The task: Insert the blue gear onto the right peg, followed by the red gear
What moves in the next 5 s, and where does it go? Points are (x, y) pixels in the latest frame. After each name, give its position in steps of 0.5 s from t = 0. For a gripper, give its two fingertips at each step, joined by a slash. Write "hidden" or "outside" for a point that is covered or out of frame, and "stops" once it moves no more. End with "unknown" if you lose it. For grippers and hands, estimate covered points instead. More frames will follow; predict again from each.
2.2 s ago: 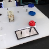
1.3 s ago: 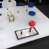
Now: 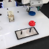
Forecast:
blue gear: (32, 13) (32, 13) (32, 13) (33, 12) (34, 11) (35, 10) (36, 10) (37, 11) (37, 15) (36, 20) (34, 25)
robot gripper: (29, 12)/(38, 11) (29, 13)/(38, 12) (29, 14)/(37, 13) (30, 13)/(38, 12) (31, 12)/(38, 10) (31, 11)/(39, 9) (32, 11)/(40, 9) (33, 13)/(42, 11) (32, 16)/(42, 14) (30, 21)/(41, 20) (29, 27)/(39, 25)

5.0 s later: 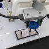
blue gear: (34, 25) (32, 28) (31, 28) (32, 28) (32, 27) (31, 29) (31, 31) (30, 32) (30, 31) stops
robot gripper: (29, 27)/(39, 25) (27, 30)/(37, 28) (26, 30)/(36, 28) (27, 29)/(37, 28) (27, 29)/(37, 27) (26, 31)/(36, 29) (26, 33)/(36, 31) (26, 33)/(37, 31) (24, 31)/(39, 28) (24, 25)/(38, 23) (26, 23)/(38, 20)

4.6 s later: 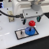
red gear: (32, 23) (32, 23) (32, 23) (32, 23) (32, 23) (33, 23) (35, 21) (35, 21) (34, 24) (32, 27) (32, 27)
robot gripper: (24, 24)/(38, 22) (26, 22)/(39, 20) (26, 24)/(38, 22) (27, 25)/(37, 23) (29, 25)/(35, 24) (30, 24)/(36, 23) (31, 23)/(38, 21) (32, 22)/(39, 21) (30, 26)/(37, 24) (28, 29)/(35, 28) (28, 29)/(35, 27)

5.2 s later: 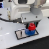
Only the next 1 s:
red gear: (32, 27) (32, 24) (31, 26)
robot gripper: (28, 28)/(35, 27) (28, 26)/(36, 24) (27, 28)/(35, 26)

